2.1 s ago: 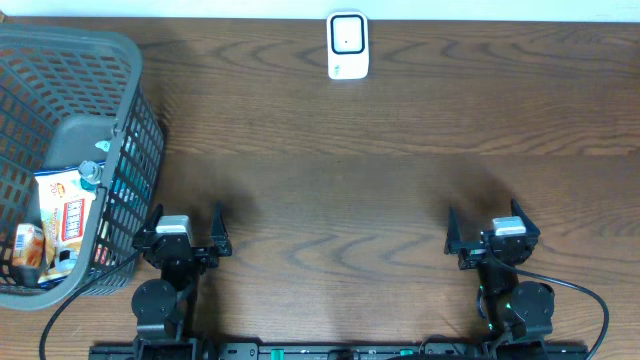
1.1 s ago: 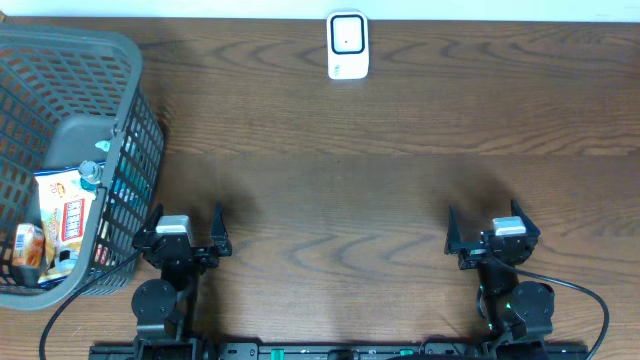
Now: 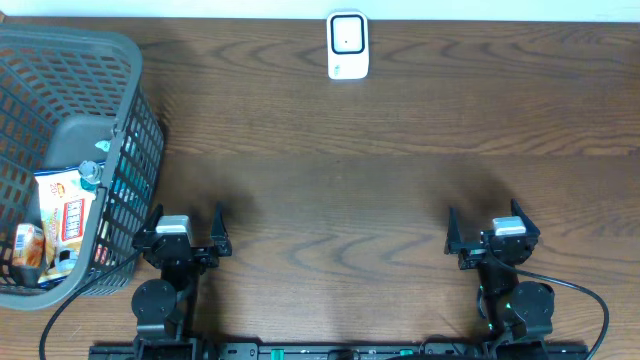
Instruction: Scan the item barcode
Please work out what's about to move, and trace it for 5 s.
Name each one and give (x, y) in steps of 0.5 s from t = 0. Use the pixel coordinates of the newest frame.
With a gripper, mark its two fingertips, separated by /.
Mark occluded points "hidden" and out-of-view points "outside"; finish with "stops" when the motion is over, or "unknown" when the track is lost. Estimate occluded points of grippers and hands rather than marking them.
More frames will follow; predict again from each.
robot's left gripper: (163, 205)/(216, 205) (163, 206)/(216, 204) (194, 203)/(243, 213) (193, 198)/(244, 211) (175, 179)/(233, 189) (150, 144)/(211, 139) (50, 99)/(104, 56) (43, 162)/(70, 110) (40, 199)/(61, 144) (57, 210)/(78, 159) (93, 235)/(116, 192)

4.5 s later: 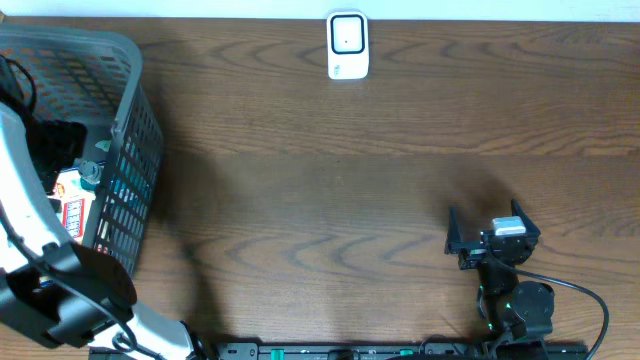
grey plastic basket: (68, 164) (68, 164) (70, 165) (71, 165) (88, 164) stops
blue mouthwash bottle: (113, 181) (116, 183) (118, 184) (120, 184) (133, 178) (127, 175) (86, 167) (101, 163) (198, 165) (295, 175) (343, 180)
light teal packet: (116, 157) (116, 157) (118, 156) (119, 156) (141, 157) (143, 158) (143, 158) (143, 158) hidden (143, 158) (143, 158)
small orange pack: hidden (30, 248) (32, 249) (33, 250) (56, 252) stops
large yellow wipes pack: (71, 224) (71, 224) (73, 225) (74, 225) (93, 226) (95, 227) (95, 227) (95, 227) hidden (95, 227) (95, 227)
robot's left gripper: (57, 210)/(78, 159) (93, 235)/(116, 192) (98, 216)/(107, 198) (103, 217)/(115, 192) (138, 197)/(144, 183) (125, 189)/(130, 179) (73, 163)/(77, 147) (77, 168)/(81, 151) (195, 159)/(205, 146) (288, 172)/(301, 164) (337, 186)/(350, 182)

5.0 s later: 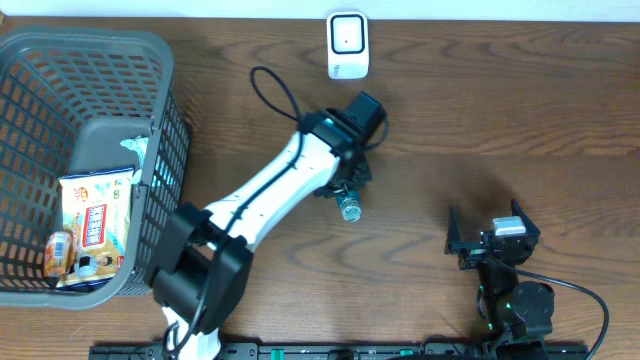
grey plastic basket: (90, 165) (90, 165) (90, 165) (90, 165) (90, 165) (89, 163) (84, 157) (80, 153) stops
blue mouthwash bottle: (343, 180) (357, 175) (346, 172) stops
light teal packet: (143, 158) (143, 158) (143, 158) hidden (143, 158) (142, 157) (139, 155) (135, 155) (134, 156) (133, 157) (98, 147)
small orange pack: (58, 254) (58, 254) (58, 254) (58, 254) (58, 254) (56, 251) (49, 245) (44, 241) (44, 241) (44, 241) hidden
large yellow wipes pack: (95, 227) (95, 227) (95, 227) (95, 227) (95, 227) (93, 225) (88, 219) (84, 216) stops
robot's left gripper: (337, 186)/(350, 182) (348, 172)/(360, 170) (327, 164)/(349, 159) (271, 114)/(323, 101) outside (72, 173)/(94, 125) (135, 175)/(159, 135) (114, 178)/(143, 155) (128, 155)/(160, 137) (140, 163)/(163, 151) (127, 164)/(136, 159)

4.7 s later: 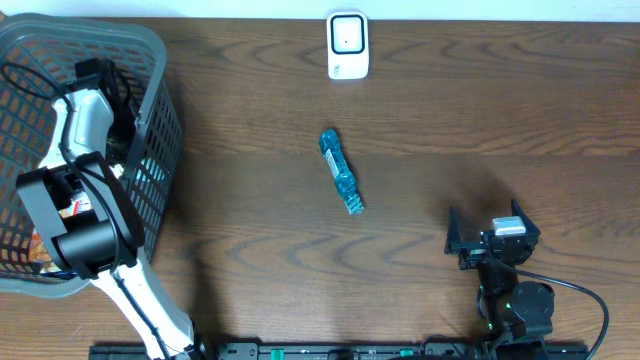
light teal packet: (133, 158) (74, 139) (153, 143) (258, 153) (282, 162) (299, 171) (306, 175) stops
robot's left gripper: (144, 161)/(154, 156) (76, 137)/(85, 130) (139, 88)/(150, 83) (260, 148)/(270, 145) (294, 174)/(302, 169) (284, 160)/(326, 137) (53, 80)/(111, 37) (22, 189)/(36, 134) (80, 218)/(70, 178) (91, 227)/(84, 189) (41, 241)/(52, 203)

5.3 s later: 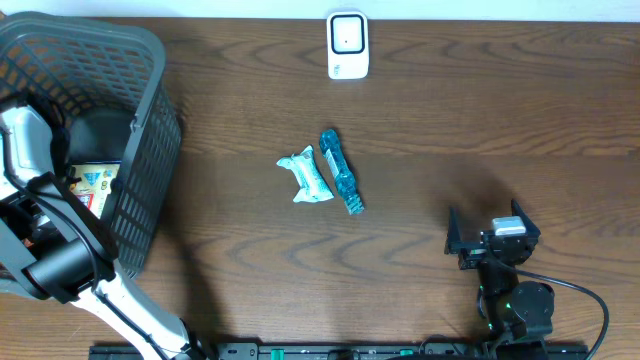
robot's left gripper: (34, 241)/(49, 204) (38, 238)/(59, 203) outside/(14, 162) outside outside/(16, 163) (24, 257)/(43, 211) (25, 255)/(42, 209) (24, 254)/(40, 207) (35, 259)/(49, 213) (34, 256)/(47, 210) (42, 251)/(50, 225)

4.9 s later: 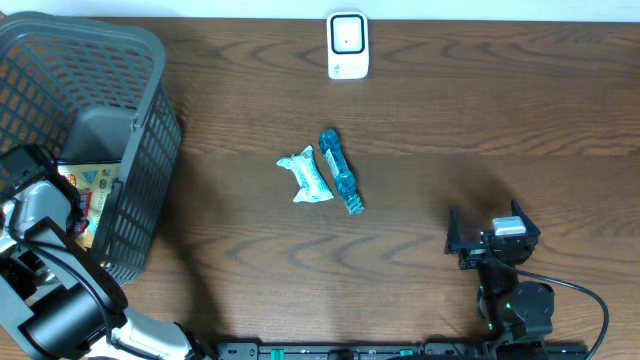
small orange pack: hidden hidden (33, 133) (170, 147) hidden hidden hidden (270, 188) stops
robot's left gripper: (42, 254)/(52, 222) (17, 237)/(24, 212) (45, 155)/(52, 129) (192, 183)/(214, 171) (259, 217)/(281, 209) (263, 186)/(308, 172) (132, 111)/(195, 80) outside/(6, 129) (83, 212)/(66, 163) (122, 224)/(93, 195) (102, 203)/(101, 201)

